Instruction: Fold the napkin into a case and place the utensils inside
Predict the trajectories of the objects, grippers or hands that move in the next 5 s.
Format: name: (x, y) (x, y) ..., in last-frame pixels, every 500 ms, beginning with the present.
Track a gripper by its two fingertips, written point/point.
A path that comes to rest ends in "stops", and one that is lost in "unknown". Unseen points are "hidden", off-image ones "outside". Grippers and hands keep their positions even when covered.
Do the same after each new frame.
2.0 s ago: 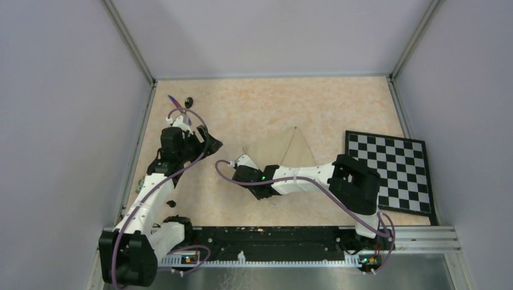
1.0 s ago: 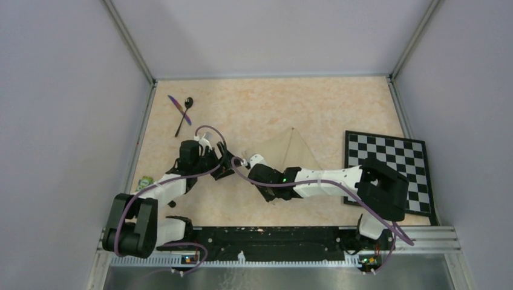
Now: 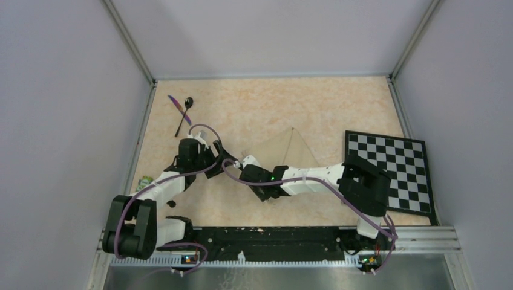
robot's left gripper: (225, 169)/(237, 160) (228, 170)/(239, 161) (245, 177)/(254, 167) (248, 175)/(256, 165) (239, 172)/(248, 163) (240, 172)/(249, 163) (240, 171)/(249, 163) (239, 171)/(248, 162) (238, 171)/(248, 162) (251, 180)/(259, 171) (245, 180)/(254, 171)
robot's right gripper: (263, 192)/(267, 189) (266, 188)/(266, 188) (270, 186)/(270, 186) (268, 192)/(275, 186) (274, 198)/(278, 195) (272, 197)/(273, 195) (271, 202)/(276, 196) (265, 200)/(271, 193) (273, 192)/(273, 192) (272, 186)/(272, 186) (273, 201)/(280, 196)

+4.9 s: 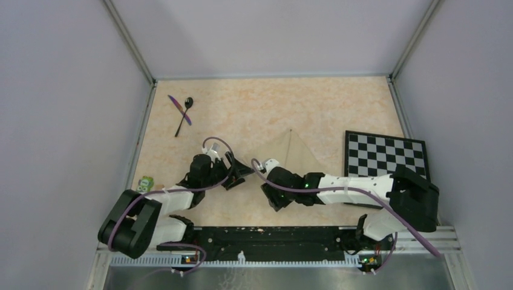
robot's left gripper: (245, 179)/(254, 170) (259, 199)/(267, 193) (264, 202)/(272, 196) (261, 199)/(270, 188) (217, 176)/(229, 161) (211, 178)/(223, 164) (209, 177)/(221, 163) (210, 177)/(222, 163) (227, 185)/(236, 172) (250, 192)/(257, 178) (266, 190)/(269, 180)
robot's right gripper: (271, 202)/(279, 196) (286, 199)/(289, 198) (284, 197)/(289, 195) (277, 202)/(289, 192) (270, 206)/(277, 198) (271, 212)/(275, 198) (271, 204)/(276, 191) (267, 194)/(267, 192) (271, 191)/(271, 191) stops

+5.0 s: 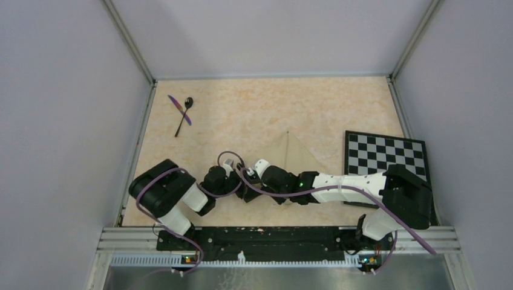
beige cloth napkin: (286, 169) (286, 169) (286, 169) (286, 169) (286, 170) (285, 171) (281, 172) (235, 178) (198, 186) (232, 183) (245, 169)
robot's left gripper: (264, 191)/(267, 178) (270, 187)/(270, 184) (270, 186)/(270, 186) (271, 186)/(271, 186) (269, 190)/(271, 182) (257, 187)/(263, 172) (253, 175)/(254, 171) (222, 146)/(222, 146) (211, 146)/(211, 146) (253, 154)/(253, 154) (266, 130)/(286, 130)
robot's right gripper: (273, 192)/(273, 192) (274, 191)/(274, 191) (269, 197)/(278, 186) (277, 197)/(284, 188) (278, 191)/(278, 191) (279, 190)/(279, 190) (278, 189)/(279, 189) (226, 193)/(226, 193) (221, 188)/(221, 188) (262, 190)/(263, 190) (291, 184)/(302, 183)

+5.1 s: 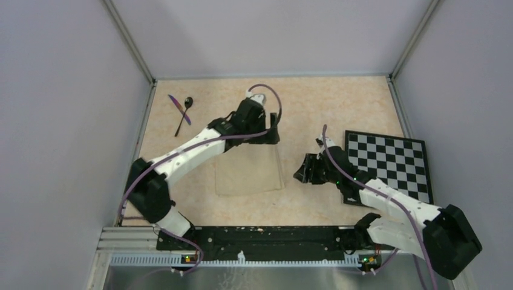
beige cloth napkin: (248, 166) (248, 165) (248, 165) (248, 165) (248, 165) (249, 165) (250, 165) (250, 165) (250, 164) (254, 165) (261, 166)
robot's left gripper: (258, 139)/(279, 139) (274, 181)/(285, 183) (276, 183)/(284, 185) (278, 186)/(279, 186) (281, 185)/(281, 185) (281, 183)/(285, 184) (254, 174)/(273, 176) (231, 166)/(252, 166) (229, 159)/(249, 157) (226, 153)/(245, 149) (191, 156)/(206, 142)
robot's right gripper: (295, 175)/(304, 175) (285, 182)/(287, 182) (284, 183)/(285, 183) (283, 183)/(284, 183) (283, 182)/(283, 182) (283, 182)/(283, 182) (284, 182)/(291, 182) (283, 184)/(291, 184) (283, 183)/(284, 183) (300, 172)/(303, 172) (257, 176)/(271, 167)

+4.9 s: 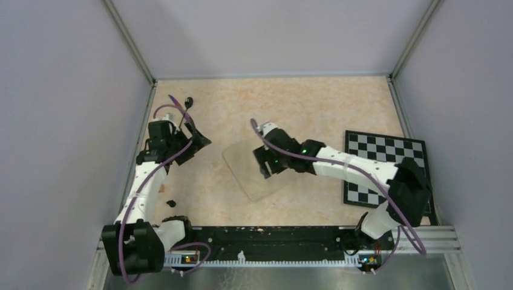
robot's left gripper: (195, 154)/(210, 142) (179, 161)/(193, 144) (178, 161)/(192, 145) (177, 161)/(191, 145) (195, 166)/(207, 152) (232, 186)/(239, 173) (243, 192)/(248, 180) (249, 181)/(249, 181) (249, 179)/(249, 179) (244, 182)/(250, 174) (223, 174)/(233, 160)
robot's right gripper: (262, 171)/(276, 162) (242, 202)/(253, 190) (248, 201)/(256, 190) (249, 197)/(250, 195) (252, 195)/(253, 195) (253, 191)/(253, 191) (252, 190)/(252, 190) (253, 191)/(254, 190) (249, 196)/(256, 187) (256, 186)/(256, 186) (260, 180)/(260, 180)

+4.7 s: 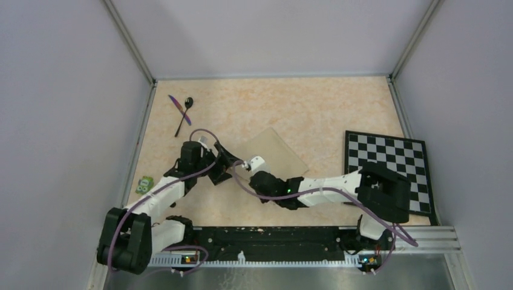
beige cloth napkin: (267, 160) (264, 158) (263, 157) (266, 158) (271, 159) (276, 159) (265, 164) (259, 168) (264, 170) stops
robot's left gripper: (232, 175)/(242, 161) (225, 173)/(235, 159) (229, 164)/(235, 155) (236, 149)/(237, 148) (251, 143)/(251, 143) (258, 141)/(258, 141) (235, 152)/(235, 152) (232, 154)/(232, 154) (246, 150)/(246, 150) stops
robot's right gripper: (259, 188)/(259, 188) (263, 179)/(263, 179) (263, 179)/(263, 179) (266, 180)/(266, 180) (274, 182)/(275, 182) (279, 182)/(279, 182) (258, 195)/(258, 195) (253, 199)/(254, 199) (265, 196)/(266, 196) (271, 195)/(272, 195) (272, 192)/(273, 191)

